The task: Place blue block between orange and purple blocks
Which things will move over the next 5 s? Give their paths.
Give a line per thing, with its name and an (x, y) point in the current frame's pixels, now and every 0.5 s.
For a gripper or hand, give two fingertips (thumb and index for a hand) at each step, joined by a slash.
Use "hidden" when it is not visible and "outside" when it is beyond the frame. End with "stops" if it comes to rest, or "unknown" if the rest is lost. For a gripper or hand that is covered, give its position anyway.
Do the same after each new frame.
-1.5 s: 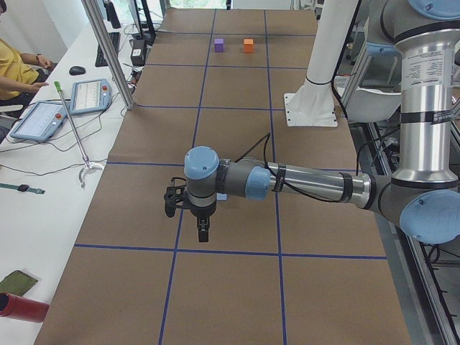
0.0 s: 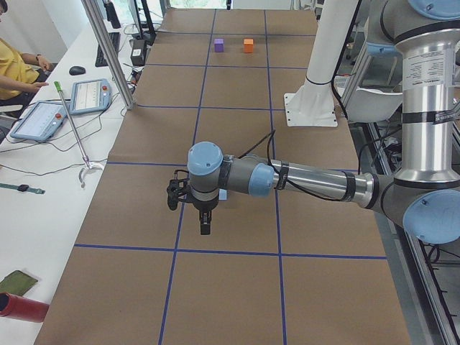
light blue block: (220, 190) (220, 190) (220, 190) (220, 190) (220, 190) (220, 190) (220, 190) (220, 190) (220, 190) (220, 167) (222, 137)
human hand on the right: (50, 66)/(53, 68) (53, 66)/(57, 66) (55, 65)/(61, 64) (57, 63)/(63, 61) (59, 62)/(66, 58) stops
robot's left gripper: (206, 231)/(206, 206) (205, 226)/(206, 201) (210, 209)/(210, 187) (219, 190)/(217, 172) (221, 197)/(220, 180) (216, 194)/(216, 178) (216, 196)/(217, 179) (219, 198)/(219, 181) (221, 197)/(221, 185) (220, 179)/(220, 168) (224, 141)/(223, 132)

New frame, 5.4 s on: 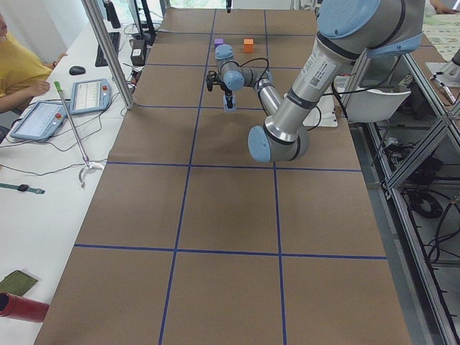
light blue block: (229, 103) (231, 94) (231, 90) (231, 90) (231, 90) hidden hidden hidden hidden hidden hidden
human hand on the left: (45, 83)/(49, 88) (45, 83)/(49, 88) (45, 82)/(49, 88) (45, 82)/(49, 87) (48, 76)/(52, 81) (53, 65)/(59, 70) (53, 65)/(58, 70) (51, 64)/(57, 68) (51, 63)/(57, 68) (51, 64)/(56, 69) (50, 67)/(55, 72)
human hand on the right: (60, 59)/(68, 55) (60, 59)/(68, 55) (59, 60)/(66, 56) (57, 62)/(63, 58) (55, 64)/(61, 63) (55, 65)/(60, 69) stops
robot's left gripper: (231, 108)/(230, 100) (234, 94)/(233, 87) (233, 92)/(233, 84) (226, 87)/(226, 75) (222, 97)/(222, 84) (225, 117)/(225, 103) (228, 128)/(228, 113) stops
robot's right gripper: (229, 11)/(228, 7) (228, 12)/(227, 7) (228, 11)/(226, 7) (228, 12)/(226, 8) (225, 26)/(224, 22) (223, 54)/(224, 51) (231, 82)/(232, 77) (234, 90)/(235, 83) (233, 92)/(235, 85) (232, 94)/(233, 87) (231, 93)/(232, 88)

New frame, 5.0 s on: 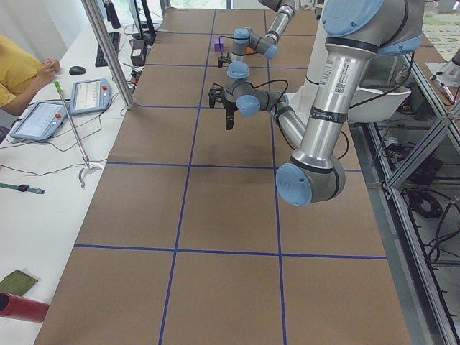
light blue block: hidden hidden (228, 52) (229, 48) (231, 41) (233, 36) (232, 38) (230, 40) (229, 43) (230, 45) (231, 46)
robot's right gripper: (231, 93)/(232, 88) (228, 78)/(229, 73) (229, 62)/(230, 57) (229, 48)/(229, 43) (231, 39)/(232, 35) (234, 39)/(234, 34) (233, 40)/(233, 36) (231, 42)/(231, 38) (229, 45)/(230, 42) stops

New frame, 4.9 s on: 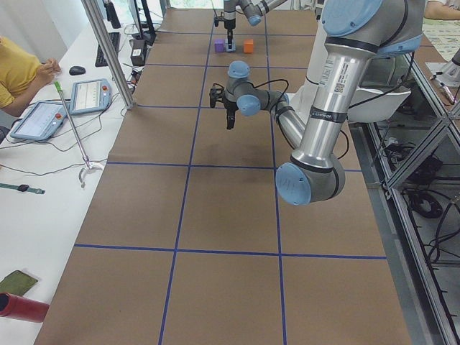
human hand on the left: (50, 65)/(55, 70) (50, 65)/(55, 70) (50, 65)/(55, 70) (50, 65)/(55, 69) (50, 65)/(55, 69) (51, 64)/(56, 68) (39, 56)/(41, 58) (13, 39)/(8, 36) (8, 37)/(2, 32) stops
robot's left gripper: (229, 129)/(229, 114) (229, 129)/(229, 114) (229, 129)/(229, 114) (229, 128)/(229, 114) (228, 125)/(228, 110) (221, 137)/(224, 121) (203, 180)/(211, 161) (189, 231)/(201, 208) (191, 237)/(202, 214) stops
robot's right gripper: (231, 47)/(231, 43) (231, 48)/(231, 44) (232, 48)/(232, 43) (231, 47)/(231, 41) (231, 38)/(231, 33) (226, 22)/(227, 18) (225, 12)/(225, 7) (227, 6)/(228, 1) (228, 7)/(229, 1) stops

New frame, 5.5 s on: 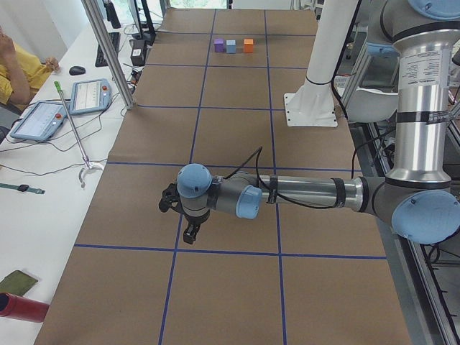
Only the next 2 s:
human hand on the left: (6, 35)/(1, 29) (9, 39)/(4, 34) (13, 43)/(8, 39) (29, 51)/(28, 50) (44, 59)/(47, 62)
robot's left gripper: (193, 238)/(204, 215) (195, 236)/(206, 213) (196, 233)/(203, 209) (192, 255)/(200, 230) (191, 259)/(199, 234)

